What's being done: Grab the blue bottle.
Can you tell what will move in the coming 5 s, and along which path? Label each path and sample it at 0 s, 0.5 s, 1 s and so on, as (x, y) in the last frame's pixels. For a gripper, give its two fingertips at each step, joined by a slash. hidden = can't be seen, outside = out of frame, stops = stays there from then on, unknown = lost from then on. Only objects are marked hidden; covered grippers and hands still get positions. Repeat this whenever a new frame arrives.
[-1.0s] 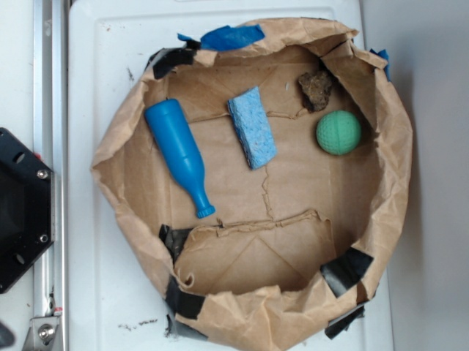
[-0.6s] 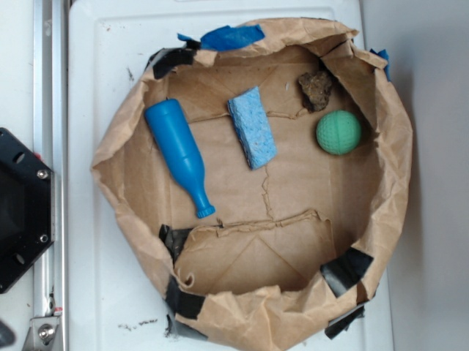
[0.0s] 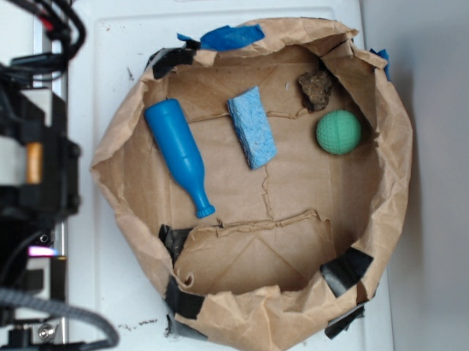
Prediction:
blue plastic bottle: (179, 153) (179, 153) (179, 153) (179, 153) (179, 153) (179, 153) (179, 153) (179, 152) (180, 151) (180, 144) (181, 139)
robot's right gripper: (58, 160)/(53, 281) (62, 161)/(57, 282) (164, 142)/(144, 251) (226, 141)/(177, 223) (235, 134)/(193, 204) (235, 134)/(193, 203) (260, 143)/(213, 200) (246, 159)/(196, 206) (241, 166)/(192, 207) (244, 165)/(198, 203) (238, 173)/(215, 192)

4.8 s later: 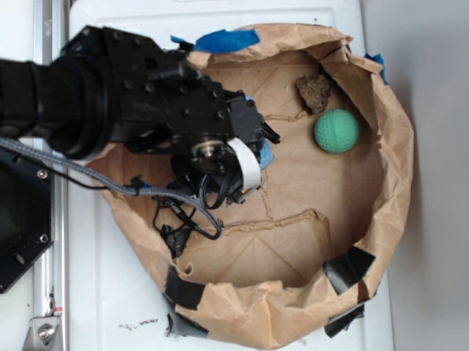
robot's right gripper: (239, 170)/(210, 195) (235, 173)/(217, 189) (235, 166)/(222, 180) (241, 162)/(229, 178) (247, 142)/(220, 171) (243, 133)/(191, 176) (229, 145)/(176, 181) (230, 157)/(178, 190) (233, 164)/(195, 191) (232, 162)/(195, 190) (229, 155)/(195, 195)

